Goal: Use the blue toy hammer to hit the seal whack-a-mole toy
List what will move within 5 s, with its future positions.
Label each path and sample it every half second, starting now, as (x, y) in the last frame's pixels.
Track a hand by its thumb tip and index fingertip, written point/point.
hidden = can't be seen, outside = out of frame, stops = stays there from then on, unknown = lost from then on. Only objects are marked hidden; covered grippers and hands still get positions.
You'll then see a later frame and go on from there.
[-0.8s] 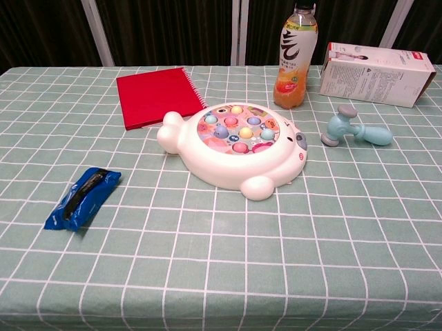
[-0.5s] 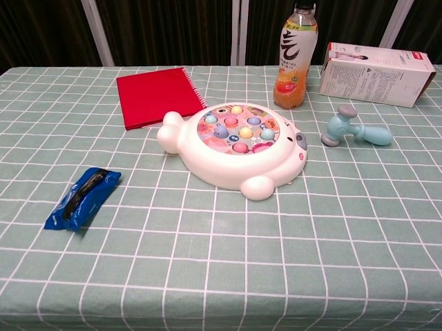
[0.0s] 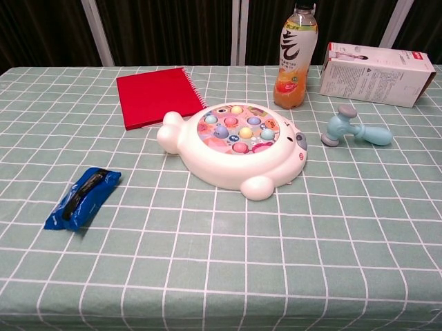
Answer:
blue toy hammer: (355, 129) (355, 129) (355, 128) (355, 128) (355, 128) (357, 124) (352, 112) (302, 105) (291, 96) (280, 92) (266, 96)
five-fingered robot hand: outside (381, 134)/(360, 99) (366, 133)/(353, 105) (354, 133)/(347, 111) (350, 133)/(345, 112) (349, 130)/(344, 110) (343, 119)/(334, 97) (292, 111)/(278, 87) (281, 103)/(267, 79) (270, 100)/(256, 76) (256, 102)/(242, 79)

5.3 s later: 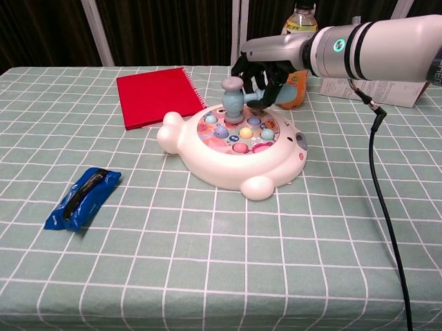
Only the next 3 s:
blue toy hammer: (257, 97) (279, 73) (346, 106) (348, 129) (347, 132) stops
five-fingered robot hand: (247, 104)/(233, 81) (268, 81)/(260, 56) (336, 113)/(326, 90) (340, 135)/(327, 114) (344, 134)/(323, 110) (349, 128)/(322, 96) outside

